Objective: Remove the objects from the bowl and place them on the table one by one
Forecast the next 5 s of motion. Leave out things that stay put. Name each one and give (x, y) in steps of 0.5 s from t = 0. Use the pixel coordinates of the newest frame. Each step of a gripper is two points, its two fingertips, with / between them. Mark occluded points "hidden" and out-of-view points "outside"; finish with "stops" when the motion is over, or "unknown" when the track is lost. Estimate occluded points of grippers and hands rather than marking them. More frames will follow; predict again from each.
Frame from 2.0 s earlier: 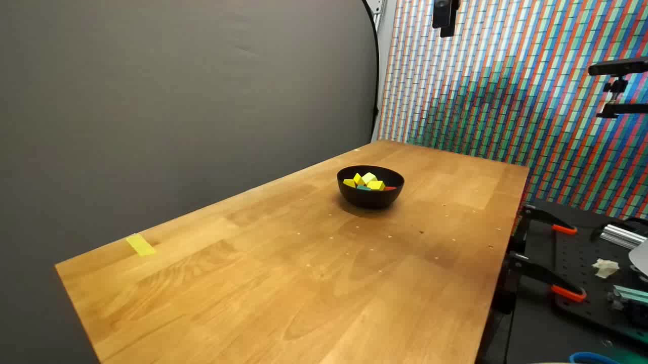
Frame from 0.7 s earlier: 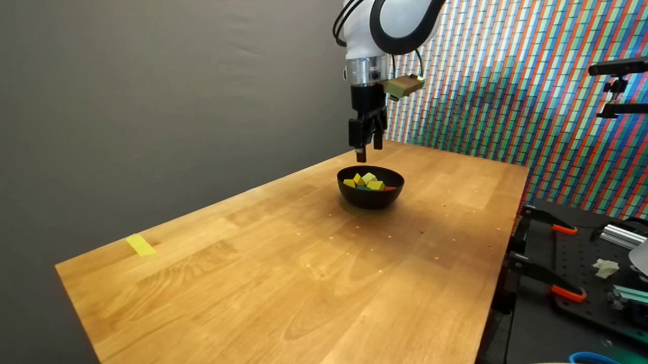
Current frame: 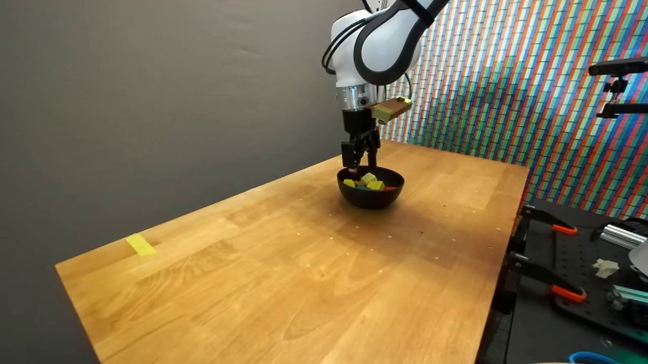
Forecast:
green cube: (363, 189) (363, 189) (363, 189) (364, 189) (364, 193) (377, 198) (381, 199) stops
flat yellow block: (376, 185) (376, 185) (376, 185) (376, 186) (376, 188) (387, 191) (391, 194) stops
yellow pentagonal block: (359, 182) (353, 179) (351, 179) (352, 179) (348, 182) (359, 191) stops
gripper: (372, 167)/(357, 180) (371, 176)/(363, 184) (366, 177)/(366, 178) (371, 171)/(365, 181) (377, 172)/(366, 190) (392, 185)/(379, 202) (388, 193)/(382, 200) (382, 190)/(381, 191) (374, 171)/(369, 176) (374, 169)/(362, 182) (383, 185)/(371, 202)

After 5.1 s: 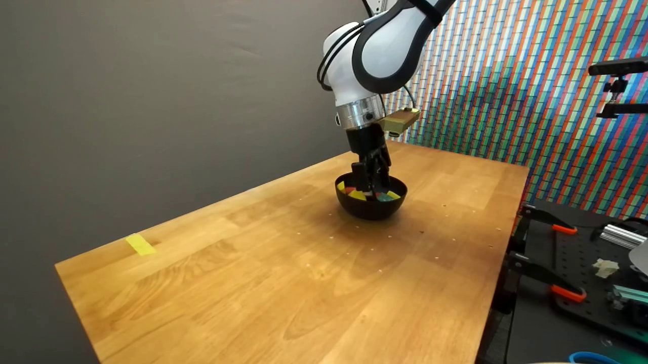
green cube: (384, 198) (383, 191) (383, 184) (353, 159) (311, 159) (282, 217) (266, 245) stops
flat yellow block: (393, 195) (391, 188) (389, 180) (359, 155) (322, 150) (300, 195) (290, 217) stops
gripper: (385, 187)/(374, 204) (393, 194)/(388, 206) (390, 190)/(387, 203) (361, 133)/(358, 144) (307, 152)/(304, 164) (289, 209)/(285, 224) (304, 173)/(297, 192) (348, 138)/(335, 150) (363, 148)/(349, 159) (359, 168)/(340, 178) (366, 174)/(346, 184)

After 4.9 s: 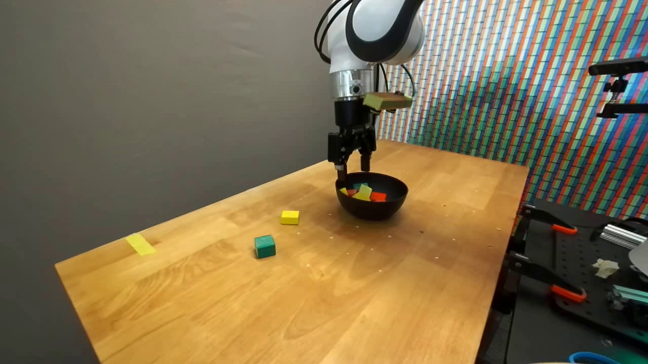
pale yellow cube: (364, 191) (364, 190) (365, 190) (366, 190) (368, 190) (369, 190) (369, 189) (365, 189) (366, 190) (370, 187) (374, 181)
yellow pentagonal block: (361, 197) (361, 197) (362, 198) (363, 198) (364, 199) (367, 200) (370, 200) (366, 199) (368, 192) (379, 187) (393, 193)
gripper: (365, 172)/(344, 181) (370, 190)/(349, 200) (371, 197)/(348, 205) (374, 193)/(349, 196) (387, 196)/(362, 197) (386, 198)/(363, 201) (380, 202)/(364, 210) (372, 204)/(361, 210) (368, 194)/(360, 198) (385, 175)/(377, 177) (405, 161)/(403, 161)

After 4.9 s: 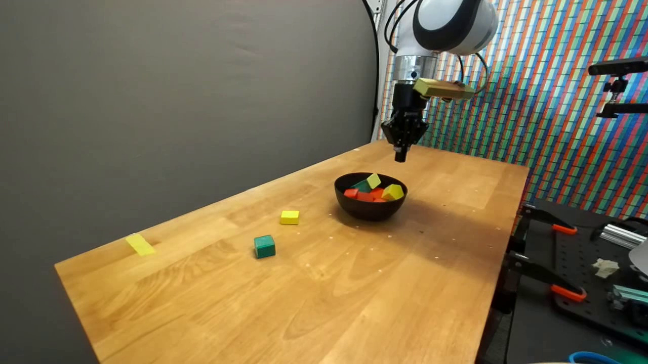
pale yellow cube: (374, 181) (374, 181) (374, 181) (374, 181) (370, 184) (367, 184) (365, 184) (369, 173) (408, 164) (434, 166) (446, 179)
gripper: (401, 162)/(398, 163) (424, 165)/(416, 166) (412, 162)/(391, 164) (381, 166)/(352, 168) (374, 182)/(345, 185) (374, 185)/(351, 187) (368, 189)/(357, 190) (374, 169)/(362, 169) (420, 145)/(408, 146) (439, 166)/(421, 167) (431, 150)/(400, 148)

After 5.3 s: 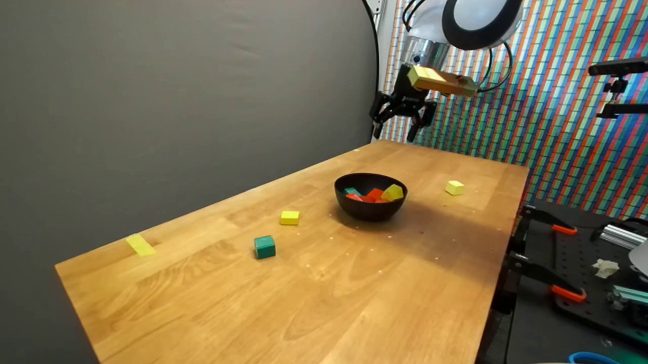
yellow pentagonal block: (393, 193) (393, 193) (393, 193) (393, 194) (391, 196) (386, 197) hidden (382, 200) (382, 200) (385, 187) (388, 171)
gripper: (408, 141)/(377, 138) (380, 157)/(350, 155) (391, 176)/(361, 177) (398, 184)/(370, 190) (399, 193)/(376, 206) (386, 204)/(378, 210) (382, 200)/(376, 204) (390, 193)/(371, 207) (387, 199)/(369, 212) (376, 195)/(364, 202) (382, 162)/(369, 169)

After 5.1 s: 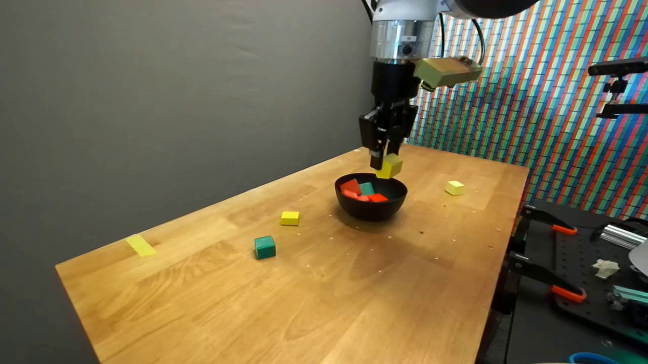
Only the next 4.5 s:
yellow pentagonal block: (389, 167) (402, 211) (393, 246) stops
gripper: (389, 161)/(376, 167) (402, 204)/(389, 211) (397, 231)/(380, 243) (385, 205)/(358, 222) (385, 168)/(359, 181) (381, 180)/(353, 186) (381, 175)/(352, 173) (385, 187)/(358, 187) (381, 193)/(356, 197) (376, 181)/(354, 193)

